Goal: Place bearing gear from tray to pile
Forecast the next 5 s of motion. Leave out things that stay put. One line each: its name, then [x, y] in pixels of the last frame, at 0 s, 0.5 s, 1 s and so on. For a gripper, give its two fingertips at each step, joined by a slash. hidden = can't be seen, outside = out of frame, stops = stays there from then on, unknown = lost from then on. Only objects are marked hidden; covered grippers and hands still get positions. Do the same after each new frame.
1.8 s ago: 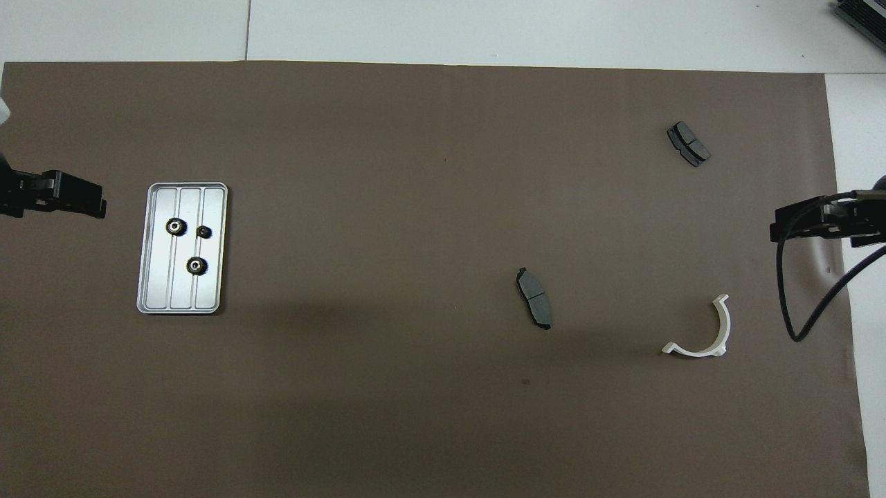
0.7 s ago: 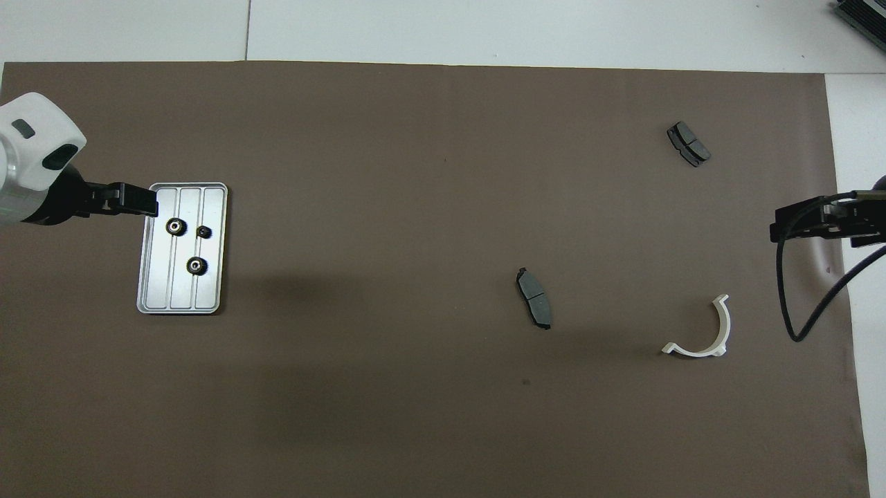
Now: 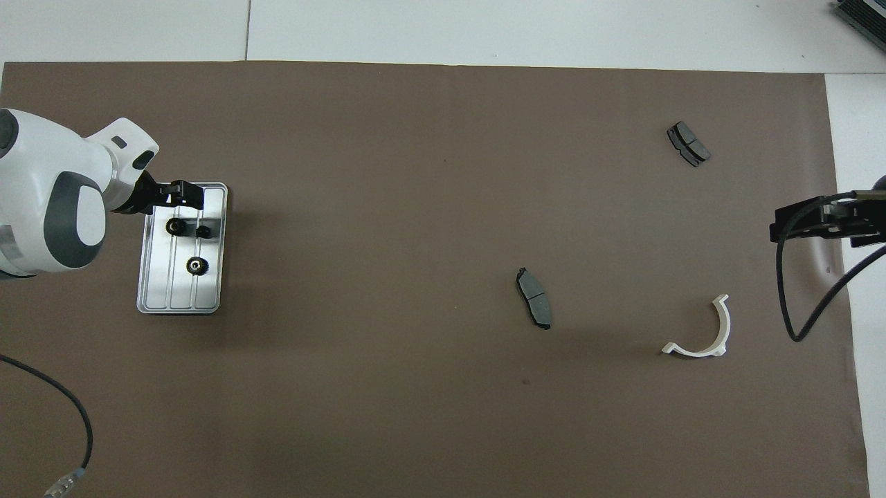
black bearing gear: [176, 227] [176, 227] [176, 227] [178, 227] [186, 214] hidden hidden [424, 273] stops
robot's left gripper: [196, 201]/[148, 205] [190, 213]/[154, 223] [190, 222]/[162, 231] [184, 225]/[167, 230] [216, 206]/[198, 212] [360, 235]/[343, 242] [429, 270]/[411, 277] [414, 236]/[368, 256] [277, 190]/[226, 206] [188, 191]/[135, 201] [184, 197]/[131, 204]
robot's right gripper: [853, 237]/[777, 232] [853, 237]/[777, 232] [853, 237]/[777, 232] [853, 237]/[777, 232] [853, 237]/[777, 232] [853, 237]/[777, 232] [853, 237]/[777, 232] [853, 237]/[777, 232] [846, 238]/[771, 234] [634, 231]/[570, 232] [500, 246]/[446, 245]

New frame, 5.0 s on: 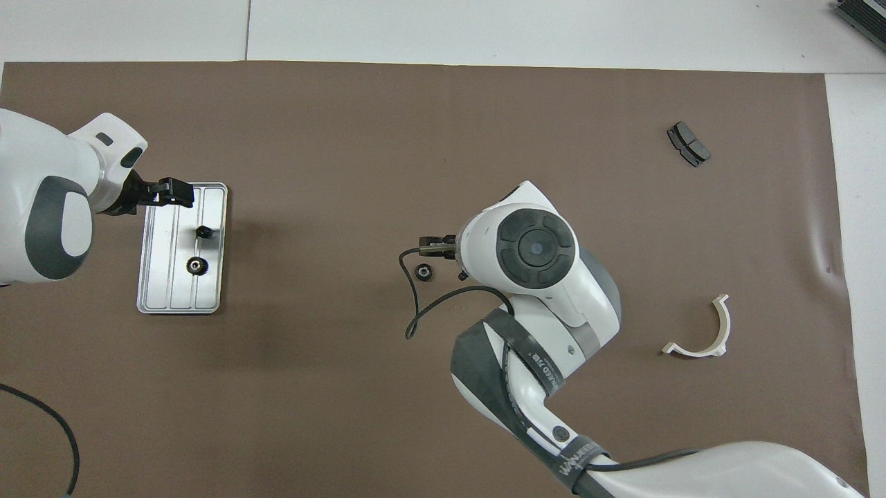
small black bearing gear: [204, 231] [204, 231] [204, 231] [204, 231] [204, 231] [204, 231] [204, 228] [208, 216] [249, 206] hidden hidden
robot's left gripper: [185, 198]/[132, 205] [199, 222]/[158, 222] [202, 222]/[172, 221] [208, 222]/[182, 220] [212, 226]/[188, 225] [207, 225]/[196, 225] [203, 223]/[196, 223] [194, 206]/[187, 206] [271, 206]/[264, 207] [372, 220]/[365, 222] [421, 224]/[415, 227]
robot's right gripper: [497, 247]/[444, 246] [452, 259]/[404, 260] [450, 268]/[403, 269] [446, 273]/[411, 275] [441, 272]/[411, 273] [438, 271]/[408, 272] [437, 272]/[410, 273] [435, 267]/[418, 268] [488, 227]/[469, 225] [602, 198]/[583, 198] [664, 213]/[646, 215]

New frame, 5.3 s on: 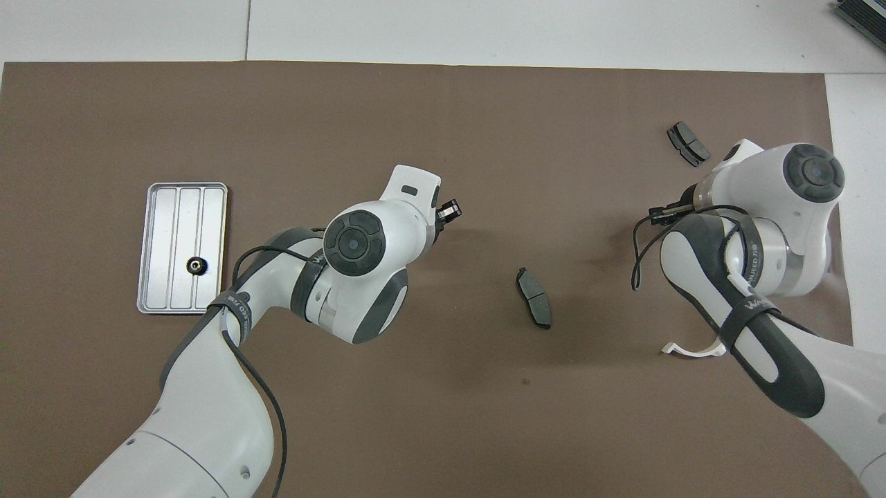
black bearing gear: [197, 266] [197, 266] [197, 266] [197, 266] [197, 266] [197, 266] [197, 266] [197, 266] [197, 265] [192, 254] [250, 234]
robot's left gripper: [440, 218]/[432, 222] [455, 210]/[420, 230] [386, 190]/[347, 207] [262, 198]/[220, 205] [218, 238]/[177, 242] [209, 252]/[170, 256] [205, 254]/[172, 258] [201, 258]/[179, 261] [200, 260]/[181, 262] [195, 246]/[177, 248] [253, 214]/[233, 219]
robot's right gripper: [675, 215]/[658, 218] [688, 208]/[646, 215] [620, 193]/[569, 193] [518, 206]/[465, 203] [482, 218]/[435, 218] [475, 217]/[443, 217] [472, 219]/[449, 219] [468, 223]/[447, 223] [466, 225]/[450, 225] [466, 221]/[454, 221] [557, 173]/[544, 172]

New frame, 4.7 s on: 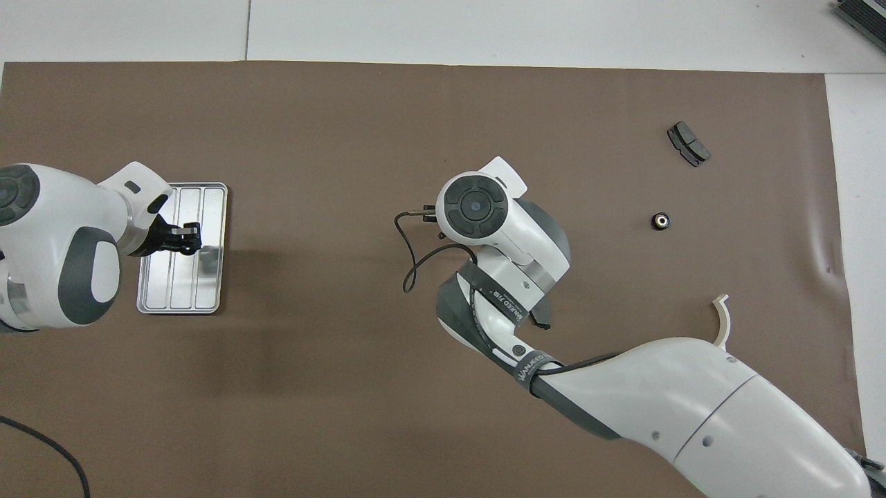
black bearing gear: [188, 246] [284, 227] hidden hidden [429, 257] [429, 257] hidden hidden hidden hidden hidden
robot's left gripper: [192, 229]/[173, 232] [307, 221]/[288, 226] [419, 248]/[401, 252] [436, 250]/[415, 255] [408, 204]/[361, 218] [196, 173]/[137, 189] [123, 222]/[48, 232] [147, 229]/[75, 235] [145, 226]/[73, 231] stops
robot's right gripper: [484, 208]/[472, 207] [588, 165]/[575, 165] [614, 179]/[602, 179] [622, 179]/[598, 180] [621, 177]/[569, 179] [515, 220]/[463, 216] [459, 255]/[411, 252] [456, 251]/[412, 248] [448, 251]/[420, 249] stops

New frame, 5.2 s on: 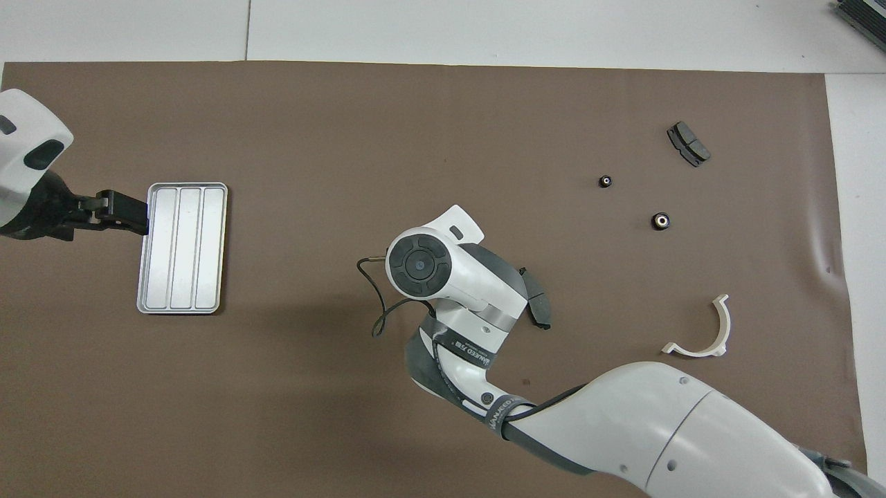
robot's right gripper: [441, 256]/[424, 255] [452, 248]/[435, 247] [550, 215]/[531, 216] [622, 229]/[604, 231] [638, 249]/[621, 252] [647, 260]/[622, 264] [674, 228]/[622, 232] [750, 204]/[688, 201] [847, 221]/[776, 208] [867, 232]/[792, 219] [865, 233]/[788, 223]

